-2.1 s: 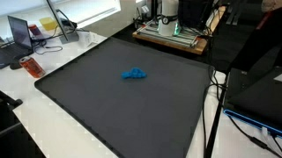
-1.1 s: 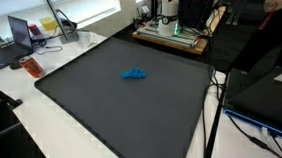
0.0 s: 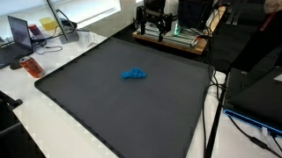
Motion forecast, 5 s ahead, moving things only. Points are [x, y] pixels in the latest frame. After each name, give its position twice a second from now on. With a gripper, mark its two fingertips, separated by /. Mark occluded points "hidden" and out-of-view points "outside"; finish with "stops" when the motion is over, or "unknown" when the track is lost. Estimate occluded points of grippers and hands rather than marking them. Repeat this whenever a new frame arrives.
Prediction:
gripper: [143, 34]/[159, 41] [144, 45]/[161, 53] [146, 57]/[161, 67] [141, 64]/[157, 74] [132, 67]/[148, 74] [125, 71]/[141, 76] [117, 74]/[132, 78] [116, 74]/[130, 76] [116, 76]/[130, 78] [121, 70]/[135, 71] [121, 65]/[134, 66]

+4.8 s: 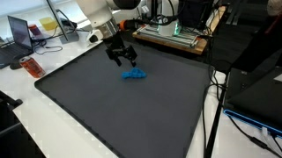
gripper: [121, 65]/[134, 66] [120, 65]/[134, 66] [116, 67]/[129, 68] [117, 73]/[129, 73] [112, 75]/[123, 75] [109, 78]/[120, 77] [112, 74]/[123, 72] [116, 67]/[127, 65] [120, 60]/[133, 57] [124, 56]/[137, 57] [130, 56]/[142, 60]

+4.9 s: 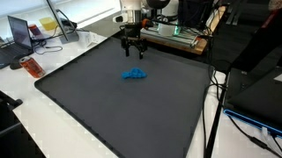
gripper: [128, 56]/[141, 59] [131, 56]/[143, 60] [132, 53]/[144, 59] [143, 45]/[159, 52] [140, 42]/[156, 50] [136, 44]/[151, 53] [133, 54]/[143, 62] [136, 60]/[143, 69] [136, 62]/[140, 72] [134, 65]/[137, 76] [135, 68]/[137, 76]

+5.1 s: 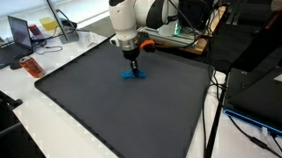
gripper: [135, 70]/[136, 76] [135, 73]/[135, 74] [135, 74]/[135, 74] [135, 73]/[135, 75] [134, 68]/[138, 77] [133, 63]/[139, 73] [127, 57]/[136, 67] [120, 55]/[132, 64] [120, 60]/[134, 69] [121, 68]/[137, 77] [121, 76]/[138, 83]

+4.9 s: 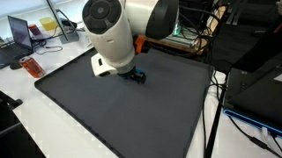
gripper: [121, 74]/[138, 82] [123, 79]/[139, 85] [124, 82]/[140, 88] [119, 82]/[136, 88] [115, 80]/[132, 86] [120, 69]/[137, 76] [126, 61]/[142, 67] [128, 57]/[143, 62] [126, 55]/[140, 59] [126, 55]/[140, 59] [128, 56]/[142, 59]

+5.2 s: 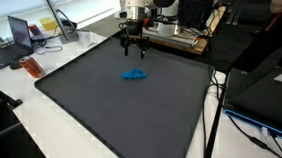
gripper: [127, 56]/[142, 58] [124, 56]/[139, 59] [122, 56]/[137, 58] [119, 57]/[135, 58] [121, 60]/[138, 57] [121, 60]/[138, 58] [126, 63]/[142, 58] [128, 70]/[141, 63] [129, 73]/[141, 66] [128, 76]/[139, 68] [130, 77]/[136, 73]

